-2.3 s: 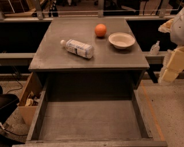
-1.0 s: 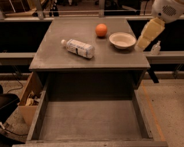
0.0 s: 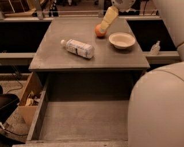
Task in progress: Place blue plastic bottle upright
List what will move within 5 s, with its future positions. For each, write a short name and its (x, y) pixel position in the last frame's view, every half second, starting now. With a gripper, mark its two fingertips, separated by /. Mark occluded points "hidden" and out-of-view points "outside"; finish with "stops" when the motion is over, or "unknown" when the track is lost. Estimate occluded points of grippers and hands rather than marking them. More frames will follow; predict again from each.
robot gripper with yellow fingers: (101, 32)/(125, 12) (98, 32)/(122, 13) (87, 34)/(113, 16) (79, 37)/(103, 18) (71, 39)/(93, 20) (69, 43)/(93, 24) (68, 47)/(91, 28) (66, 49)/(88, 31) (66, 52)/(88, 34) (67, 54)/(90, 37) (69, 56)/(90, 41)

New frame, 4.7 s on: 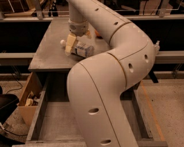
clear plastic bottle with blue and white label: (78, 49) (78, 49) (78, 49) (78, 49) (77, 48) (77, 48) (77, 48) (79, 45) (84, 34) (88, 25) (91, 18)
robot gripper with yellow fingers: (68, 55)/(90, 38) (69, 57)/(89, 42) (71, 56)/(87, 44) (72, 55)/(85, 45) (74, 54)/(83, 45) (74, 54)/(83, 45) (74, 54)/(83, 45) (75, 51)/(84, 42) (79, 41)/(89, 32) (83, 33)/(93, 23) (85, 26)/(94, 17)

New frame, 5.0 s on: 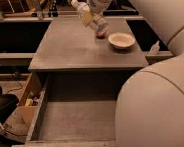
clear plastic bottle with blue and white label: (91, 18) (89, 15) (88, 12) (88, 13) (85, 13) (81, 14) (80, 15) (74, 20) (68, 25) (65, 29) (63, 33)
robot gripper with yellow fingers: (85, 26)/(94, 17) (83, 22)/(91, 13) (81, 19)/(89, 10) (81, 18)/(88, 9) (78, 18)/(85, 9) (75, 18)/(82, 10) (74, 19)/(81, 10) (68, 25)/(75, 17) (61, 31)/(68, 24) (59, 35)/(66, 28) (58, 40)/(64, 32)

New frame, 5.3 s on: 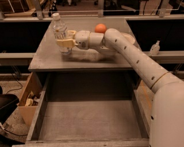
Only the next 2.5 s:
robot gripper with yellow fingers: (56, 42)/(63, 34) (57, 44)/(64, 36) (57, 45)/(64, 37) (56, 47)/(63, 36) (55, 51)/(64, 34) (54, 54)/(65, 32)

